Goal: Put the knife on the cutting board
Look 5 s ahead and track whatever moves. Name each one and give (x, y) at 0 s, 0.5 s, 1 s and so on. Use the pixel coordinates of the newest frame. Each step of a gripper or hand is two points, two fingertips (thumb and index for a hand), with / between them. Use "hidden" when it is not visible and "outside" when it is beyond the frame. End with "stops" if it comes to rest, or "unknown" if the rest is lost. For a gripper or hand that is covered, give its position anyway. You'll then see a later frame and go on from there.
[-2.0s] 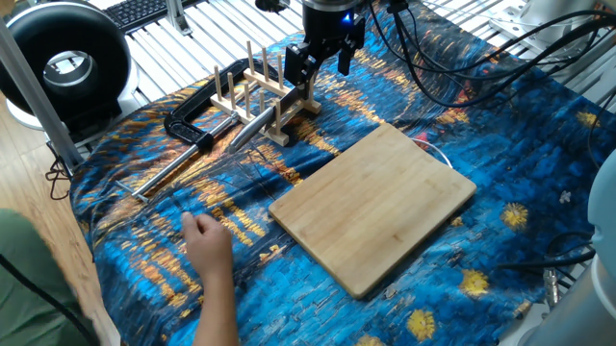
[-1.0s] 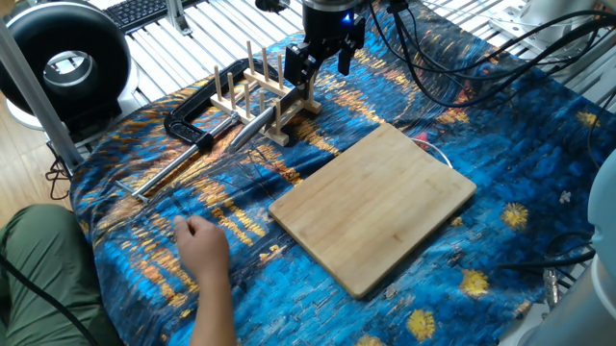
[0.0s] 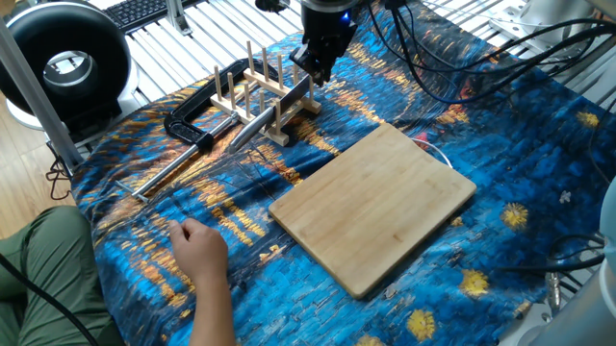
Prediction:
wooden cutting board: (372, 208) (372, 208) (372, 208) (372, 208) (372, 208) (372, 208) (372, 208) (372, 208) (372, 203) (372, 178) (373, 177)
human hand: (173, 222)/(187, 221) (173, 222)/(187, 221) (173, 222)/(187, 221) (173, 222)/(187, 221) (173, 222)/(187, 221) (173, 222)/(187, 221) (173, 222)/(187, 221) (183, 222)/(195, 219) (311, 253)/(354, 252) (297, 229)/(322, 226) (300, 225)/(327, 229)
gripper: (322, 83)/(322, 82) (322, 82)/(322, 81) (321, 84)/(322, 84) (321, 86)/(321, 86) (322, 85)/(322, 85) (322, 92)/(325, 89) (309, 99)/(323, 85) (300, 95)/(307, 81) (303, 93)/(302, 77) (312, 92)/(303, 71) (320, 93)/(308, 70)

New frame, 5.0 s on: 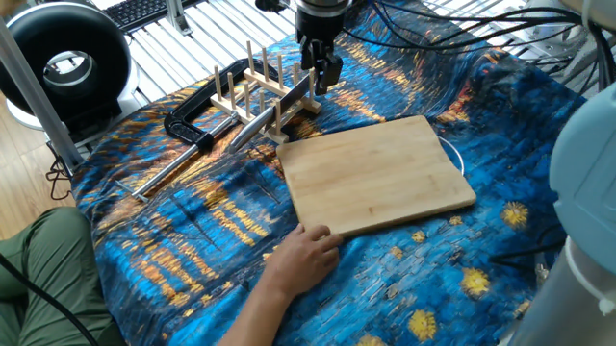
steel cleaver: (274, 112) (274, 112) (274, 112) (274, 112) (274, 112) (274, 112) (274, 112) (274, 112) (274, 110) (273, 103) (273, 95)
wooden cutting board: (373, 177) (376, 175) (382, 168) (387, 161) stops
human hand: (300, 225)/(327, 229) (309, 227)/(335, 229) (312, 220)/(330, 219) (273, 213)/(287, 209) (191, 223)/(204, 216) (190, 229)/(199, 218) stops
gripper: (320, 93)/(308, 70) (310, 89)/(295, 68) (305, 85)/(287, 66) (299, 89)/(281, 71) (299, 95)/(281, 77) (301, 100)/(283, 83) (301, 105)/(284, 89) (298, 106)/(287, 95) (292, 100)/(292, 100) (287, 94)/(286, 93) (288, 83)/(287, 83)

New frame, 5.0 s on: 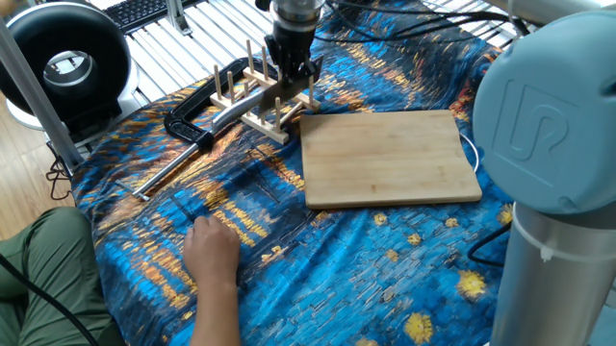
steel cleaver: (273, 95) (276, 75) (287, 63) (316, 54) (340, 66) (355, 75) (375, 82) (385, 87) (391, 94) (407, 102) (406, 109)
gripper: (287, 87)/(287, 86) (290, 70)/(289, 70) (296, 58)/(296, 57) (321, 49)/(321, 49) (348, 66)/(348, 66) (355, 74)/(355, 74) (370, 80)/(370, 79) (393, 88)/(393, 87) (394, 96)/(394, 95) (404, 102)/(404, 102) (412, 110)/(412, 110)

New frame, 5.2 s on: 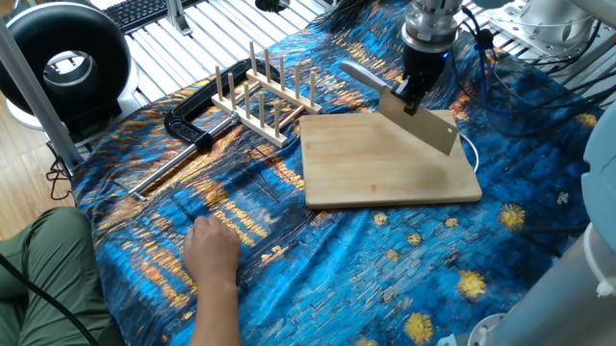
steel cleaver: (406, 111) (404, 112) (404, 114) (405, 120) (404, 126) (401, 128) (396, 130) (393, 132) (394, 135) (395, 139) (397, 147)
gripper: (409, 113)/(410, 113) (408, 114)/(408, 114) (404, 119)/(408, 116) (402, 127)/(417, 114) (404, 130)/(419, 115) (403, 136)/(417, 121) (401, 143)/(414, 127) (398, 148)/(412, 132) (396, 151)/(410, 136) (396, 153)/(409, 137) (391, 158)/(405, 142)

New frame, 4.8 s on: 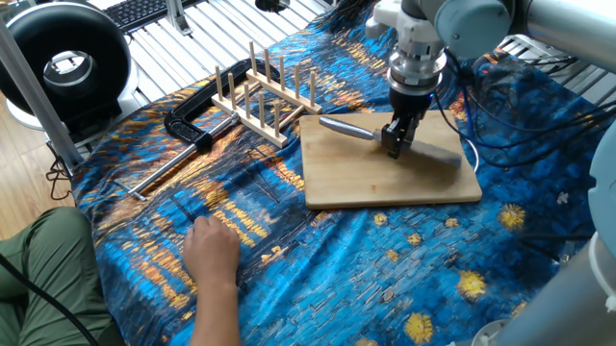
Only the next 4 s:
gripper: (393, 156)/(407, 140) (390, 159)/(404, 144) (391, 153)/(403, 141) (395, 130)/(401, 125) (386, 116)/(390, 114) (377, 105)/(384, 101) (365, 94)/(371, 91) (365, 91)/(369, 90) (370, 97)/(372, 96)

